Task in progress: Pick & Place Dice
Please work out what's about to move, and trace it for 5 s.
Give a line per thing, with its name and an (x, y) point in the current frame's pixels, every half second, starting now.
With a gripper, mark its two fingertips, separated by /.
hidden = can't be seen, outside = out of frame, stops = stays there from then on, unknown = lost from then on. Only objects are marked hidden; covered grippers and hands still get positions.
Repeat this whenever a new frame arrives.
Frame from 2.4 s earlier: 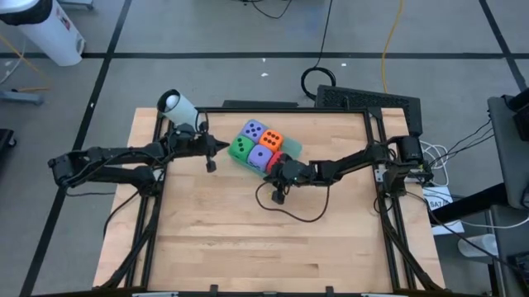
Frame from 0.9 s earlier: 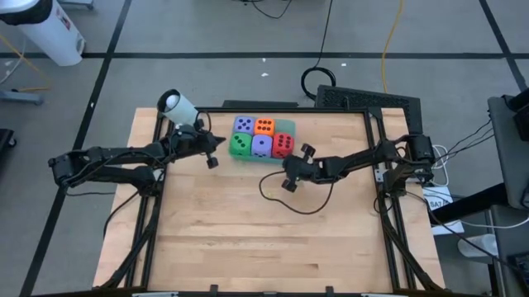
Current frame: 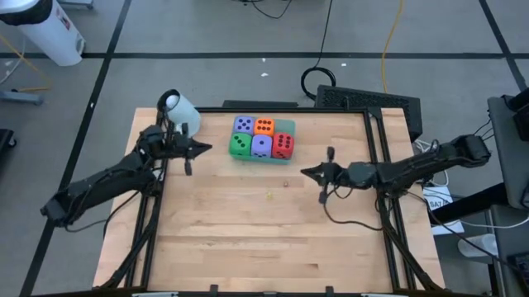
tiny translucent pink die: (286, 184) (286, 184) (286, 184) (286, 184) (286, 184) (285, 183) (283, 163) (282, 148) hidden hidden hidden
robot's right gripper: (301, 170)/(301, 170) (291, 173)/(291, 173) (289, 194)/(292, 183) (286, 191)/(291, 178) (284, 189)/(288, 178) (285, 184)/(286, 182) (281, 182)/(282, 179) (281, 130)/(283, 127) (282, 128)/(284, 124) (277, 135)/(281, 123) (274, 136)/(277, 123)

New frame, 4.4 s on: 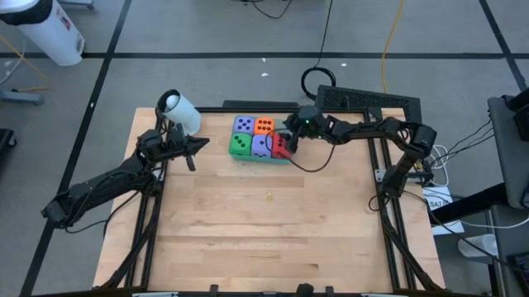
robot's left gripper: (210, 140)/(210, 140) (212, 145)/(212, 145) (223, 155)/(223, 155) (254, 147)/(254, 147) (270, 140)/(270, 140) (272, 136)/(272, 136) (259, 139)/(259, 139) (226, 139)/(226, 139) stops
robot's right gripper: (278, 132)/(282, 122) (275, 136)/(278, 123) (271, 137)/(274, 124) (269, 139)/(272, 125) (268, 140)/(271, 126) (268, 139)/(271, 126) (270, 137)/(275, 124) (269, 166)/(271, 151) (269, 208)/(269, 193) (269, 202)/(272, 189) (270, 202)/(271, 193)

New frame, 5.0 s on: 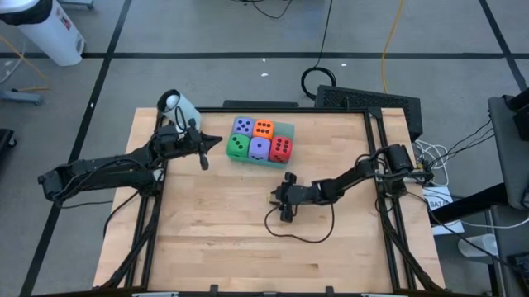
tiny translucent yellow die: (269, 196) (269, 196) (269, 193) (269, 193) (269, 191) (273, 167) (279, 133) hidden hidden hidden hidden
robot's left gripper: (222, 138)/(223, 139) (222, 138)/(223, 139) (222, 138)/(223, 139) (222, 138)/(223, 139) (223, 138)/(223, 139) (223, 138)/(223, 139) (223, 139)/(223, 140) (223, 140)/(224, 142) (244, 149)/(244, 149) (271, 144)/(271, 144) (274, 138)/(274, 138)
robot's right gripper: (270, 202)/(271, 193) (267, 198)/(268, 192) (267, 195)/(268, 189) (267, 192)/(268, 186) (266, 193)/(266, 188) (267, 175)/(267, 172) (281, 128)/(282, 126) (274, 134)/(278, 122) (272, 143)/(275, 128) (271, 144)/(274, 129) (268, 145)/(271, 130)

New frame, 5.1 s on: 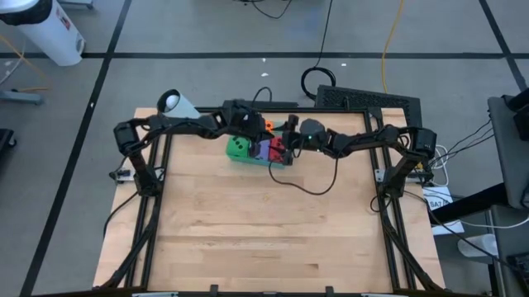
robot's left gripper: (274, 137)/(274, 137) (269, 139)/(269, 139) (234, 150)/(234, 150) (219, 142)/(219, 142) stops
robot's right gripper: (268, 144)/(271, 130) (269, 145)/(272, 130) (274, 150)/(277, 136) (276, 202)/(276, 186) (266, 203)/(266, 190) (265, 200)/(266, 189) (265, 201)/(265, 190) (262, 200)/(263, 191) (263, 200)/(264, 193) (261, 186)/(261, 185) (267, 189)/(267, 186)

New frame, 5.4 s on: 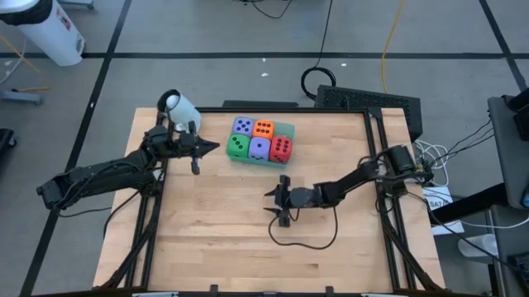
robot's left gripper: (220, 145)/(220, 145) (220, 145)/(220, 145) (220, 145)/(220, 145) (220, 145)/(220, 145) (220, 145)/(220, 145) (220, 145)/(220, 145) (220, 145)/(220, 145) (219, 144)/(219, 144) (211, 148)/(211, 148) (206, 152)/(206, 152) (203, 157)/(203, 157)
robot's right gripper: (264, 207)/(264, 195) (264, 201)/(265, 192) (264, 199)/(265, 194) (263, 196)/(264, 195) (265, 166)/(266, 163) (280, 131)/(281, 128) (276, 132)/(282, 122) (280, 129)/(284, 120) (318, 139)/(318, 138) (324, 151)/(324, 151) (326, 161)/(326, 161)

